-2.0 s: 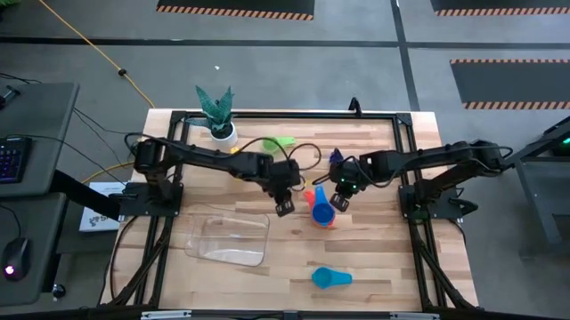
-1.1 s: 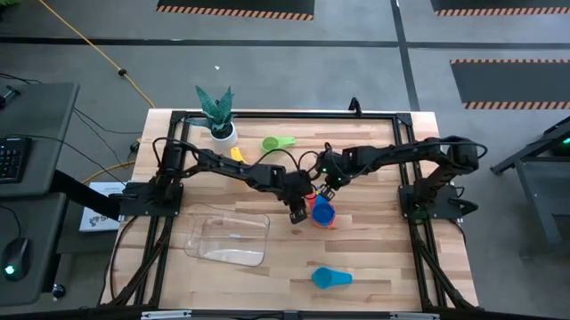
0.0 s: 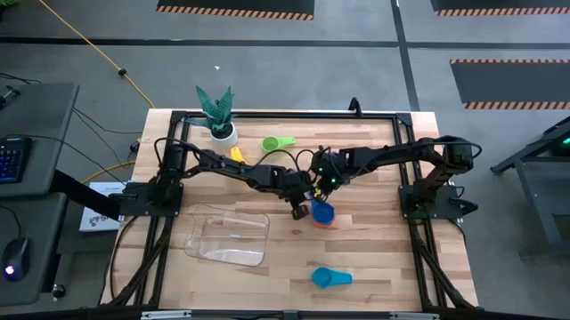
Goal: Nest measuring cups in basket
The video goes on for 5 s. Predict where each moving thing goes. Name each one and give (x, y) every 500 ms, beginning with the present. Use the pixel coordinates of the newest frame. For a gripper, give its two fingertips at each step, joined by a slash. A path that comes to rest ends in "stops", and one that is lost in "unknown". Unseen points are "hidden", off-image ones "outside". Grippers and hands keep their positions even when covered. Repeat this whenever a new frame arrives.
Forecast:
yellow measuring cup: (239, 165) (239, 165) (239, 165) (239, 165) (239, 165) hidden hidden (277, 182) (279, 188) (283, 193) (290, 185)
robot's left gripper: (304, 197)/(304, 197) (278, 177)/(278, 177) (244, 154)/(244, 154) (237, 152)/(240, 157) (228, 164)/(226, 176) (236, 170)/(231, 181) (237, 176)/(237, 177) (269, 182)/(269, 182) (272, 199)/(272, 199) (278, 202)/(278, 202) (278, 200)/(277, 201)
robot's right gripper: (318, 192)/(318, 192) (342, 168)/(342, 168) (353, 154)/(353, 154) (353, 153)/(353, 153) (352, 152)/(352, 152) (352, 150)/(352, 150) (352, 151)/(352, 151) (318, 155)/(319, 154) (281, 167)/(288, 169) (278, 173)/(282, 174) (285, 170)/(286, 170)

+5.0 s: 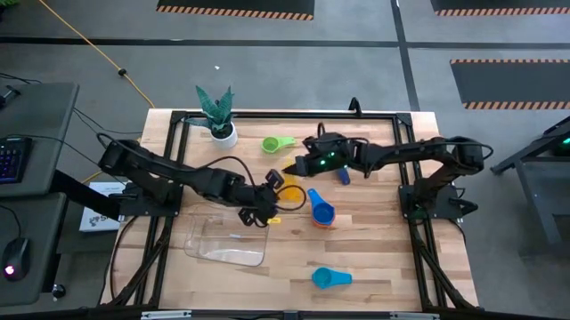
yellow measuring cup: (290, 185) (328, 175) (337, 171) (315, 151) (303, 145) (299, 148) (296, 160) (291, 179) (293, 196) (298, 209) (301, 212)
robot's left gripper: (278, 200)/(277, 201) (266, 175)/(264, 184) (272, 163)/(274, 169) (296, 159)/(301, 169) (304, 163)/(308, 172) (301, 163)/(304, 172) (301, 164)/(301, 167) (292, 174)/(292, 174) (279, 202)/(279, 202) (284, 212)/(284, 212) (287, 216)/(287, 216)
robot's right gripper: (285, 170)/(286, 170) (329, 164)/(329, 164) (338, 155)/(338, 155) (325, 129)/(325, 129) (306, 134)/(306, 134) (303, 136)/(303, 136) (302, 138)/(302, 138) (317, 150)/(322, 147) (318, 200)/(322, 196) (308, 214)/(310, 211) (304, 219)/(305, 217)

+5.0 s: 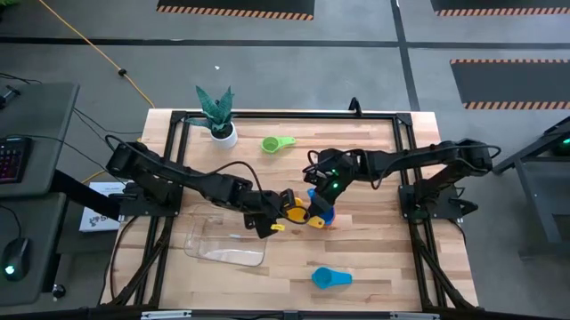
yellow measuring cup: (301, 212) (305, 212) (331, 211) (336, 207) (338, 215) (329, 218) (323, 215) (319, 214) (306, 213) (297, 185) (304, 157)
robot's left gripper: (287, 216)/(287, 216) (292, 216)/(291, 217) (293, 193)/(288, 200) (288, 175)/(287, 184) (295, 179)/(293, 188) (301, 199)/(299, 207) (314, 206)/(313, 214) (312, 197)/(311, 204) (303, 198)/(303, 198) (291, 172)/(291, 172) (297, 155)/(297, 155)
robot's right gripper: (304, 219)/(305, 217) (312, 218)/(312, 218) (343, 218)/(343, 218) (338, 213)/(338, 213) (346, 223)/(346, 223) (339, 224)/(339, 224) (331, 219)/(331, 219) (324, 220)/(324, 220) (330, 219)/(331, 214) (349, 211)/(354, 203) (320, 161)/(323, 159)

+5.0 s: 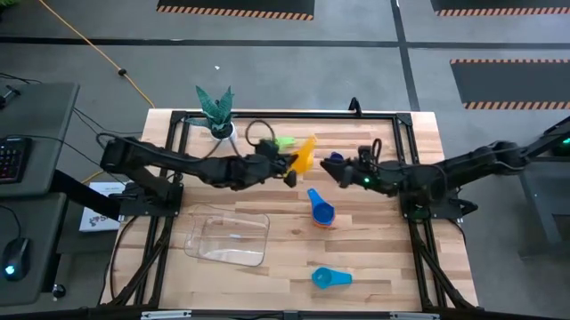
yellow measuring cup: (304, 157) (312, 163) (313, 163) (347, 207) (325, 215) (323, 213) stops
robot's left gripper: (297, 155)/(297, 155) (306, 158)/(306, 158) (306, 158)/(308, 160) (291, 158)/(294, 167) (290, 168)/(290, 179) (290, 165)/(291, 176) (290, 165)/(291, 176) (290, 164)/(291, 175) (290, 164)/(291, 174) (282, 161)/(283, 171) (257, 149)/(260, 159)
robot's right gripper: (320, 161)/(323, 159) (308, 154)/(314, 151) (316, 153)/(316, 153) (338, 201)/(338, 201) (316, 206)/(316, 206) (314, 209)/(314, 209) (314, 208)/(314, 208) (314, 199)/(316, 197) (314, 185)/(316, 182) (324, 165)/(327, 160) (346, 179)/(351, 174)

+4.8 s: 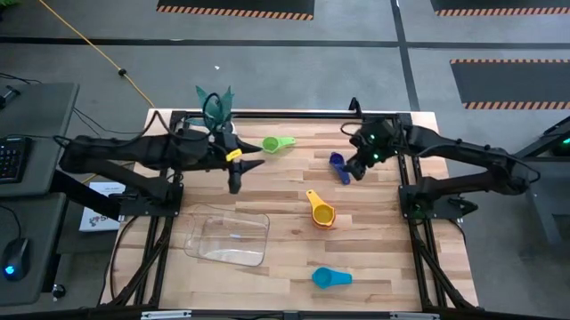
green measuring cup: (276, 143) (276, 143) (276, 143) (276, 143) (277, 144) (278, 145) (280, 148) (288, 164) (294, 176) (295, 182) (295, 182)
robot's left gripper: (262, 150)/(264, 160) (257, 153)/(258, 162) (255, 150)/(256, 158) (254, 148)/(256, 156) (254, 148)/(256, 156) (254, 148)/(256, 156) (254, 148)/(256, 156) (254, 148)/(256, 156) (254, 148)/(256, 156) (254, 147)/(256, 154) (252, 140)/(255, 148)
robot's right gripper: (341, 171)/(346, 165) (340, 185)/(344, 182) (323, 159)/(328, 158) (295, 152)/(304, 147) (274, 146)/(282, 140) (267, 145)/(273, 142) (274, 150)/(274, 150) (288, 172)/(288, 172) (289, 190)/(289, 190) (308, 181)/(308, 181) (331, 191)/(331, 191)

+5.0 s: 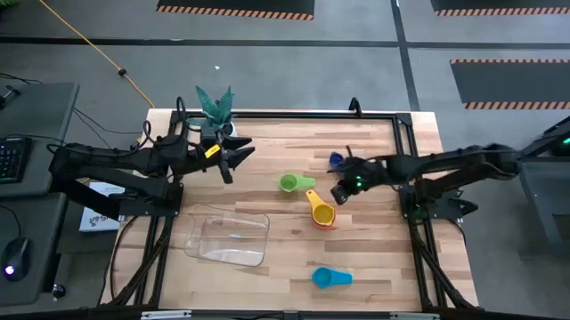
robot's right gripper: (331, 191)/(331, 191) (324, 188)/(324, 188) (315, 200)/(315, 200) (312, 205)/(312, 205) (311, 202)/(311, 202) (311, 196)/(311, 196) (304, 197)/(304, 197) (304, 185)/(304, 185) (305, 178)/(305, 178) (329, 192)/(329, 192) (320, 181)/(321, 181)

